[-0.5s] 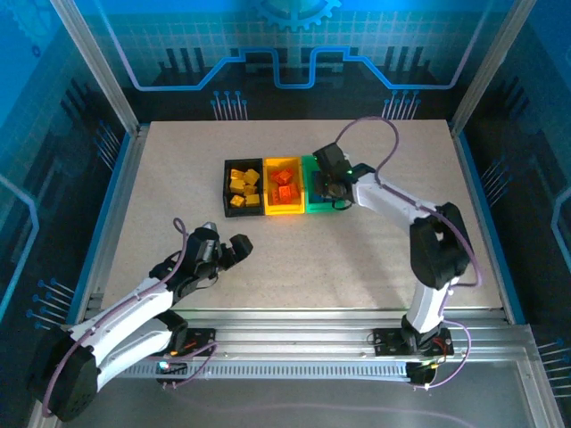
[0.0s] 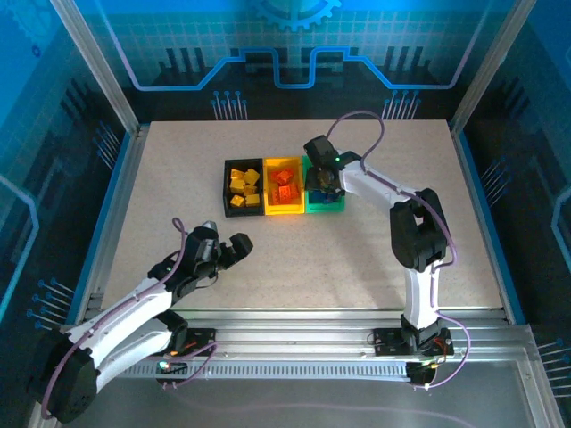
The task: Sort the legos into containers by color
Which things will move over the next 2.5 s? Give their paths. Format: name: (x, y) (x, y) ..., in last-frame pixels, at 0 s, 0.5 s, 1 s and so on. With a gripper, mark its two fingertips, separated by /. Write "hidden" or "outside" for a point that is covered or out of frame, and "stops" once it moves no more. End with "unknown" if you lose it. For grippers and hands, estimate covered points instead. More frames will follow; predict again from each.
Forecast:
robot's left gripper: (225, 258)/(248, 243) (216, 225)/(242, 211) (168, 195)/(198, 181) (171, 209)/(202, 203) (179, 201)/(209, 197) (179, 200)/(209, 196)
robot's right gripper: (314, 184)/(334, 187) (328, 170)/(355, 176) (354, 194)/(383, 204) (372, 200)/(406, 206) (382, 206)/(414, 208) (376, 201)/(407, 200)

